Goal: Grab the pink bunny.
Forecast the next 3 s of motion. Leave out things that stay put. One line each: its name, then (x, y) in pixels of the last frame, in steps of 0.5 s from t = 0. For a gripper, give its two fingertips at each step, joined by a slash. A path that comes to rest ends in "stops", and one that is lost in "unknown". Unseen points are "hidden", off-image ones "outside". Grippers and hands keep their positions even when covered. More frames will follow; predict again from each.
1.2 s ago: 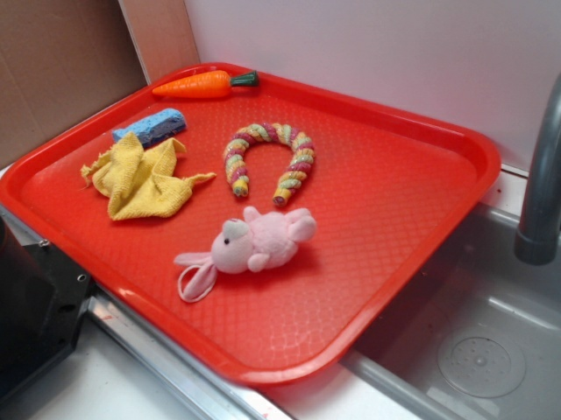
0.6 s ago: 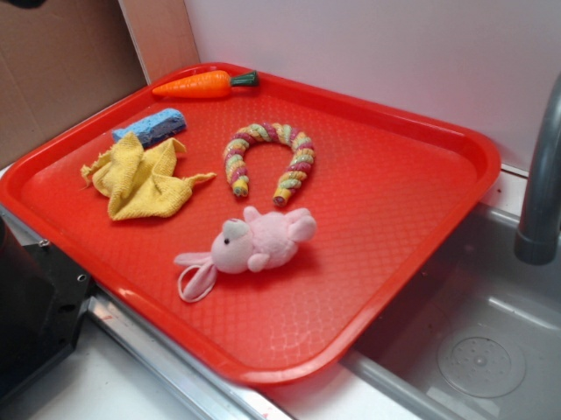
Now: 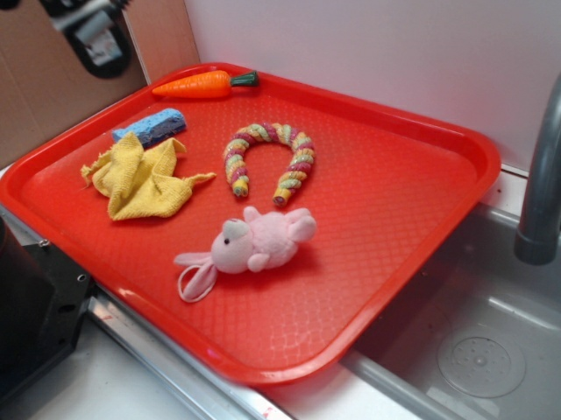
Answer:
pink plush bunny: (252, 246) (252, 246) (252, 246) (252, 247) (252, 249) (238, 188) (191, 76)
robot's right gripper: (110, 47)/(126, 72) (198, 126)/(214, 163) (224, 190)/(245, 241) (238, 244)/(256, 292) (240, 257)/(254, 290) (225, 239)/(241, 270) (177, 80)/(210, 90)

